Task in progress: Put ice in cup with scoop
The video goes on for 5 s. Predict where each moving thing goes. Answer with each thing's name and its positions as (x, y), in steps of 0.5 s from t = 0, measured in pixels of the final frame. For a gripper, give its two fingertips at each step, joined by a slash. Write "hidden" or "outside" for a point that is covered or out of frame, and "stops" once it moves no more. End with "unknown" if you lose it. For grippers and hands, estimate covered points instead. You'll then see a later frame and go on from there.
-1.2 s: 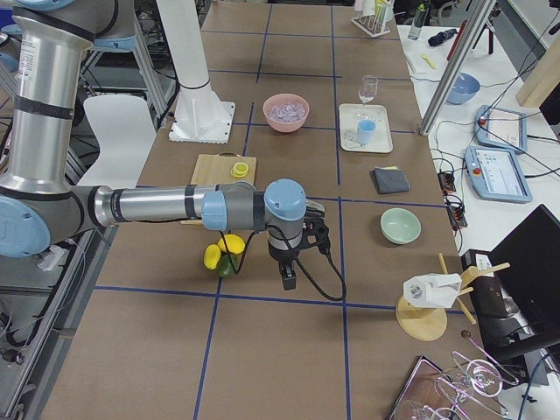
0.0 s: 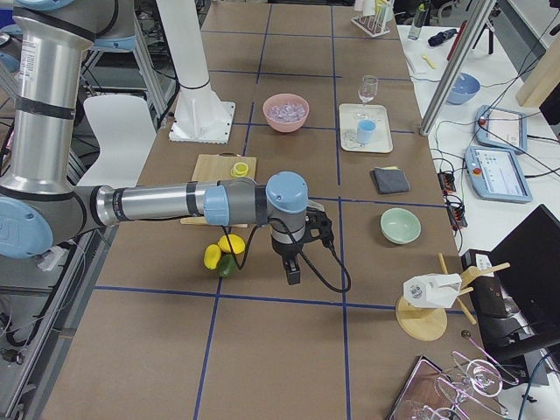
robot's left gripper: outside outside outside outside outside/(326, 4) (331, 25)/(316, 30) (324, 54)/(307, 57) (312, 80)/(294, 81) (301, 93)/(283, 93) (294, 101)/(276, 100) (294, 104)/(275, 103)
robot's right gripper: (284, 251)/(291, 280) (288, 247)/(296, 275) (292, 244)/(300, 273) (299, 239)/(309, 267) (301, 229)/(312, 255) (307, 216)/(318, 240) (308, 211)/(320, 234) (308, 209)/(321, 232) (308, 206)/(320, 230) (305, 194)/(315, 217) (302, 180)/(309, 203)

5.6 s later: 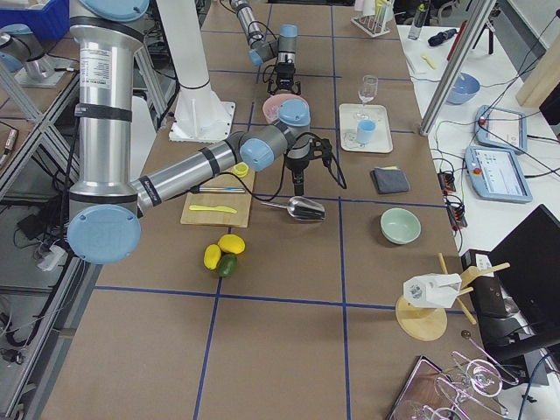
metal scoop: (300, 208) (300, 208) (300, 208) (300, 208) (300, 208) (300, 208) (300, 207) (303, 194) (307, 180) (310, 165) (307, 141)
robot's right gripper: (296, 174)/(297, 195) (281, 177)/(283, 197) (270, 192)/(270, 211) (268, 196)/(268, 212) (267, 196)/(268, 211) (267, 199)/(267, 211) (267, 203)/(267, 209) (267, 204)/(267, 208) (270, 198)/(270, 202) (274, 182)/(276, 187) (283, 154)/(286, 159)

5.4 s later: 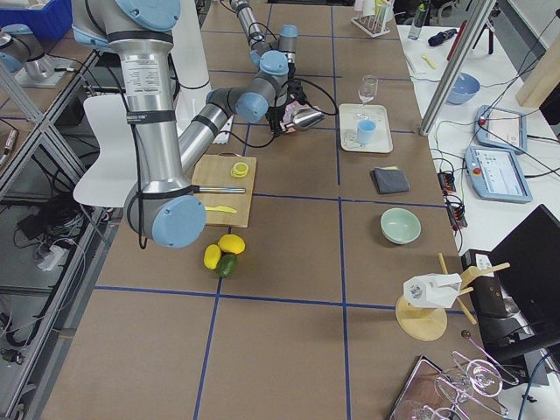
metal scoop: (304, 120) (297, 112) (290, 104) (284, 99) (281, 104) (277, 109) (276, 112) (279, 113) (282, 114) (284, 112) (288, 105)
ice cubes: (286, 113) (286, 113) (286, 113) (286, 113) (286, 113) (286, 113) (287, 112) (288, 111) (289, 109) (290, 108) (294, 102)
robot's right gripper: (274, 133)/(277, 137) (266, 114)/(269, 117) (261, 107)/(265, 110) (259, 99)/(263, 102) (254, 101)/(258, 103) (253, 103)/(256, 105) (253, 106)/(257, 108) (259, 113)/(263, 114) (261, 122)/(264, 124) (260, 128)/(264, 130) (262, 123)/(266, 125)

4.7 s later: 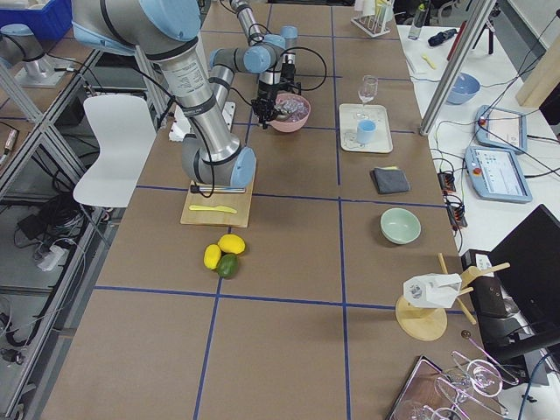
metal scoop: (284, 111) (292, 101) (305, 93) (329, 91) (345, 95) (356, 102) (355, 105) (354, 107) stops
ice cubes: (291, 108) (297, 97) (309, 90) (335, 88) (350, 93) (361, 101) (361, 105) (361, 108) hidden hidden hidden
robot's right gripper: (260, 128)/(264, 129) (263, 119)/(267, 121) (274, 109)/(277, 112) (294, 103)/(296, 106) (317, 96)/(319, 99) (326, 102)/(328, 105) (326, 107)/(328, 110) (325, 103)/(327, 105) stops

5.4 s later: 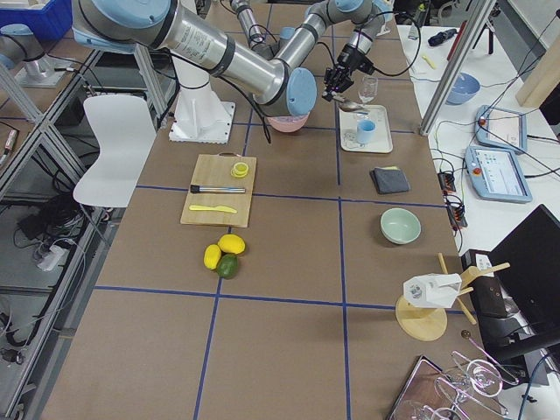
metal scoop: (349, 105) (344, 111) (336, 119) (329, 129) (323, 141) (321, 148) (321, 154) (319, 164) (316, 180) (301, 192) (293, 196)
robot's left gripper: (295, 106)/(276, 105) (295, 106)/(276, 105) (296, 104)/(278, 103) (311, 93)/(292, 94) (329, 70)/(312, 72) (344, 34)/(330, 40) outside/(329, 5) outside stops
robot's right gripper: (323, 99)/(326, 101) (321, 104)/(324, 106) (311, 118)/(314, 121) (291, 136)/(293, 140) (285, 147)/(287, 151) (285, 163)/(287, 167) (284, 166)/(287, 170) (284, 168)/(286, 172) (279, 184)/(280, 188) (266, 192)/(266, 197) (258, 194)/(257, 199)

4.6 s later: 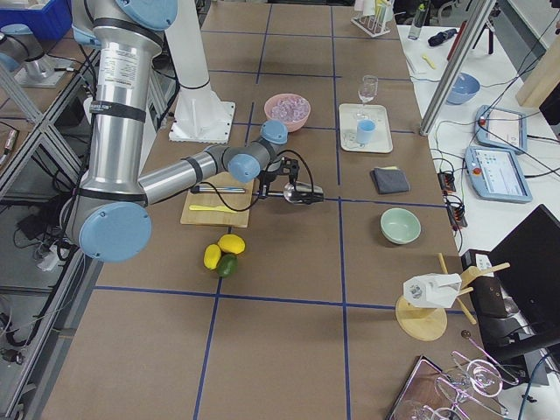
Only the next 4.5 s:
metal scoop: (298, 193) (292, 197) stops
robot's right gripper: (264, 193)/(264, 197) (257, 195)/(257, 200) (254, 197)/(254, 201) (256, 192)/(255, 205) (269, 185)/(269, 205) (287, 207)/(292, 229) (286, 246)/(291, 274) (280, 259)/(283, 289) stops

